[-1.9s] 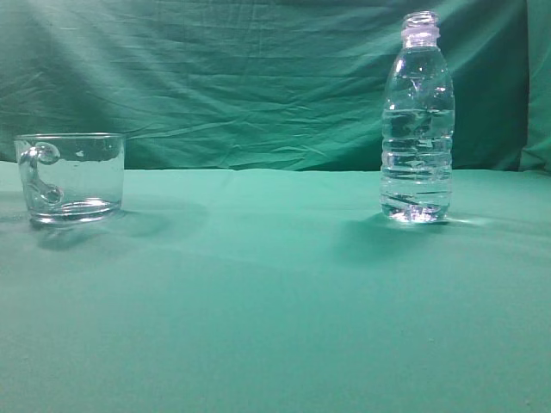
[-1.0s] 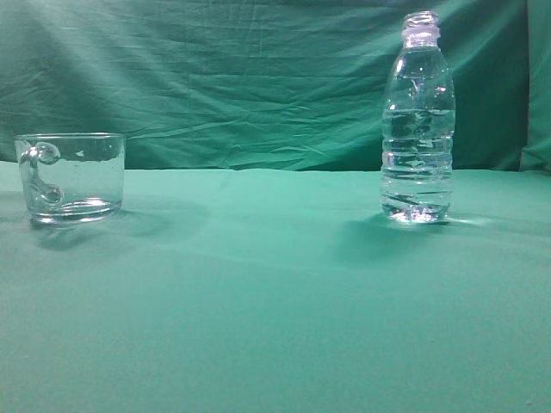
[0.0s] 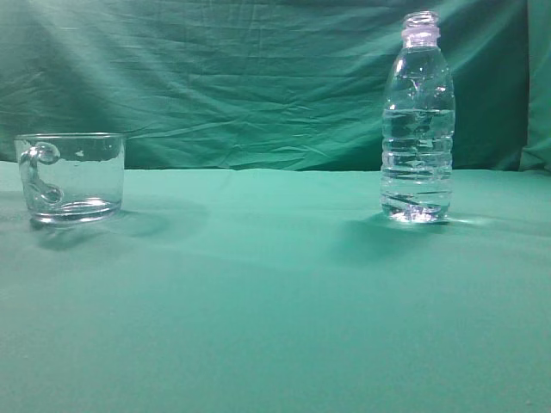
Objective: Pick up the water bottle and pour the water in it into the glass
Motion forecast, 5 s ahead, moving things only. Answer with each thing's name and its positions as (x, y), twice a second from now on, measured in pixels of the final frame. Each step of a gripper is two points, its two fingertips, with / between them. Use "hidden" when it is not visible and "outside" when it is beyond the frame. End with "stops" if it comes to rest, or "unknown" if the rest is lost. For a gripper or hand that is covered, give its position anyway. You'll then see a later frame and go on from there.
clear plastic water bottle: (418, 123) (418, 123) (418, 123) (418, 123) (418, 123) (418, 123) (402, 95) (376, 50) (281, 41) (206, 68) (176, 98)
robot's right gripper: outside outside outside (420, 59)/(488, 66) (383, 123)/(446, 130) (371, 143)/(420, 145) (384, 153)/(410, 154) (347, 86)/(368, 85) (258, 50)/(275, 43) (188, 107)/(200, 95) (185, 134)/(190, 117)

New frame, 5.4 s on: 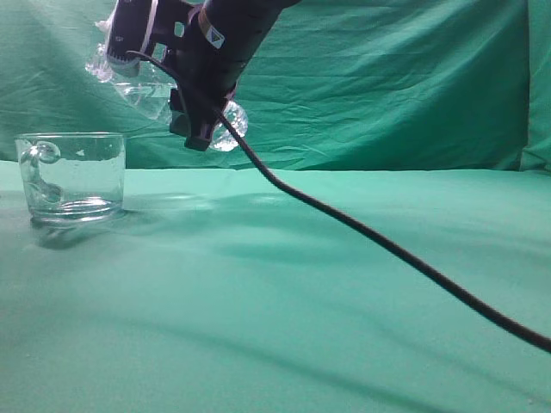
clear plastic water bottle: (170, 100) (168, 97) (171, 97) (175, 96) (202, 61) (228, 26) (278, 0) (401, 0) (477, 25) (463, 85) (431, 123)
robot's right gripper: (180, 128)/(182, 109) (179, 124)/(176, 104) (180, 122)/(174, 102) (184, 122)/(179, 102) (184, 122)/(179, 102) (178, 109)/(192, 97) (241, 12)/(263, 8) outside (474, 37)/(499, 42) (396, 123)/(416, 129) (394, 152)/(415, 153)

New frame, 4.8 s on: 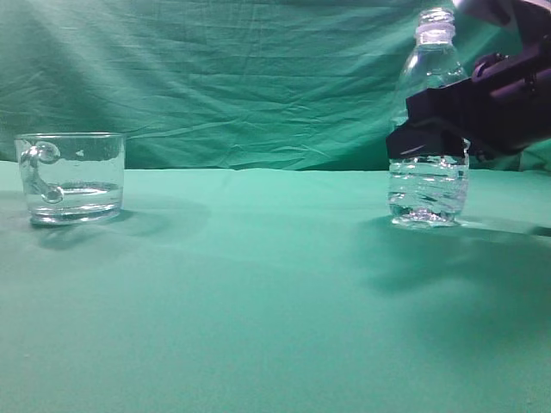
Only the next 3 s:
robot's right gripper: (392, 151)/(411, 152) (384, 148)/(426, 153) (413, 28)/(467, 37) outside outside stops

